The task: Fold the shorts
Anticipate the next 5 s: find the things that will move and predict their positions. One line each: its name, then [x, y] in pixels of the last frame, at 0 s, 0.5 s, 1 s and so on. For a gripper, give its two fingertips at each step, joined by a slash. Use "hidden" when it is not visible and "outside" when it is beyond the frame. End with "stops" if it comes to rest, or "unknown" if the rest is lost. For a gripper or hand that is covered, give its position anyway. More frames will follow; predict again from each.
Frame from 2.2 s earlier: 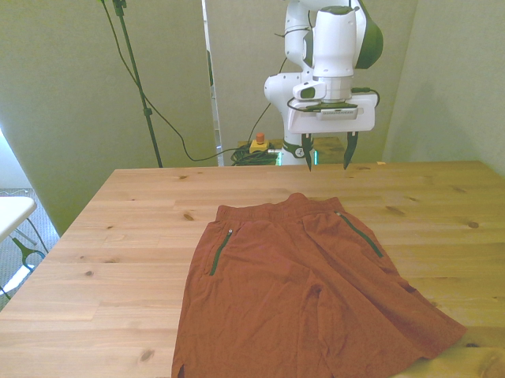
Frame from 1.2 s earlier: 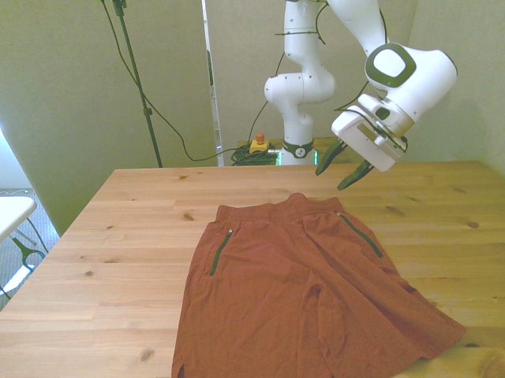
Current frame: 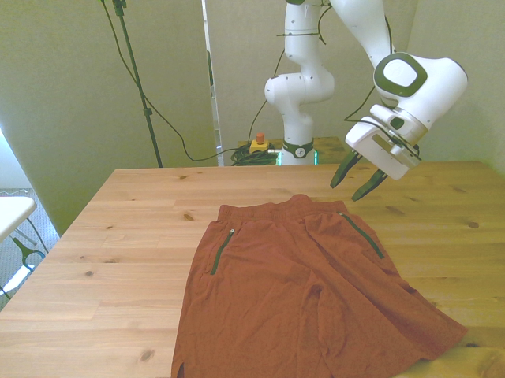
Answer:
rust orange shorts: [300, 298] [300, 298] [299, 297] [299, 297] [298, 297] [299, 296] [300, 295] [299, 291] [287, 288] [279, 289] [271, 291]
gripper: [335, 185]/[354, 197] [333, 195]/[353, 205] [315, 196]/[336, 207] [315, 197]/[333, 207] [314, 201]/[324, 207] [318, 205]/[320, 206] [329, 195]/[329, 195] [306, 166]/[306, 166] [246, 155]/[246, 155] [213, 204]/[213, 204] [201, 194]/[209, 198]

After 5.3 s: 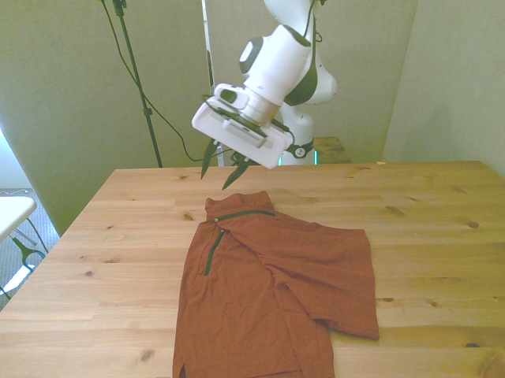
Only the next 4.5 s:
rust orange shorts: [266, 291] [266, 291] [266, 291] [266, 291] [266, 291] [265, 292] [263, 292] [258, 296] [250, 303] [242, 310]
gripper: [209, 179]/[226, 187] [309, 193]/[327, 206] [348, 221]/[362, 230] [322, 233]/[341, 243] [335, 241]/[352, 249] [345, 248]/[352, 251] [347, 248]/[347, 248] [272, 234]/[272, 234] [202, 274]/[202, 274] [159, 288]/[161, 289]

